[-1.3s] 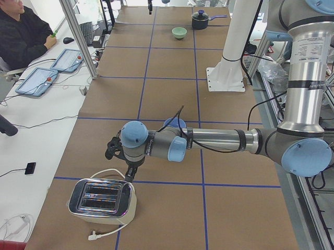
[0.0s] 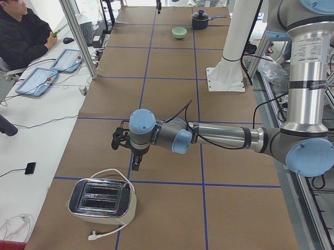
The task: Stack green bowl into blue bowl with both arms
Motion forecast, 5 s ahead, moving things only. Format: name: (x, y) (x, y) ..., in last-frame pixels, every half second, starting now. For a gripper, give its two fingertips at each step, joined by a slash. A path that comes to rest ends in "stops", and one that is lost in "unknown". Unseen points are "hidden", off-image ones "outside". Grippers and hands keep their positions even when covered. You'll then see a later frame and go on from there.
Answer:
robot's left gripper: (137, 165)/(142, 148) (146, 157)/(148, 141) (151, 149)/(153, 134) (156, 145)/(157, 130) (167, 140)/(167, 127) (172, 140)/(172, 127) (173, 140)/(173, 127) (173, 140)/(173, 128) (173, 140)/(173, 129) (172, 136)/(173, 134) (173, 135)/(173, 134)
robot's right gripper: (160, 14)/(159, 10) (167, 14)/(166, 10) (169, 24)/(169, 20) (173, 27)/(173, 23) (175, 27)/(175, 22) (176, 28)/(175, 23) (177, 30)/(176, 25) (177, 32)/(177, 28) (178, 33)/(177, 29) stops

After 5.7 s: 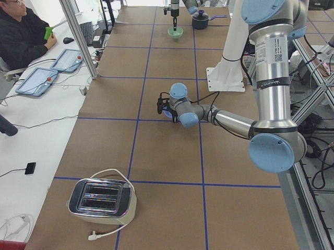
green bowl: (175, 32) (168, 32) (161, 31) (155, 33) (155, 38) (159, 45) (162, 53) (166, 60) (167, 66) (168, 68) (168, 69)
blue bowl: (173, 109) (166, 92) (160, 77) (162, 73) (167, 74) stops
robot's left gripper: (174, 120)/(174, 119) (167, 99)/(167, 99) (162, 84)/(162, 84) (165, 81)/(165, 81) (170, 81)/(169, 81) (171, 81)/(170, 79) (162, 87)/(162, 77) (153, 107)/(155, 95) (153, 124)/(156, 111) (153, 129)/(157, 115) (153, 129)/(157, 116)
robot's right gripper: (175, 32)/(175, 31) (169, 30)/(169, 30) (162, 30)/(162, 30) (157, 33)/(158, 33) (158, 37)/(158, 37) (158, 40)/(158, 40) (161, 50)/(161, 50) (167, 60)/(168, 60) (170, 65)/(170, 65) stops

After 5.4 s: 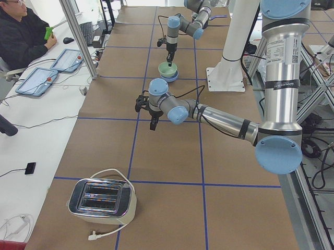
robot's left gripper: (153, 129)/(157, 116) (153, 129)/(157, 116) (153, 129)/(157, 116) (153, 129)/(157, 116) (153, 129)/(157, 116) (150, 138)/(155, 124) (147, 150)/(152, 135) (148, 156)/(154, 140) (148, 159)/(154, 143) (145, 164)/(151, 147) (142, 163)/(147, 146)
robot's right gripper: (169, 67)/(170, 67) (169, 67)/(169, 67) (168, 67)/(168, 67) (167, 68)/(169, 65) (165, 65)/(168, 60) (153, 48)/(156, 44) (147, 29)/(147, 25) (148, 22)/(147, 18) (151, 19)/(150, 15) (149, 14)/(149, 10) (148, 10)/(148, 7)

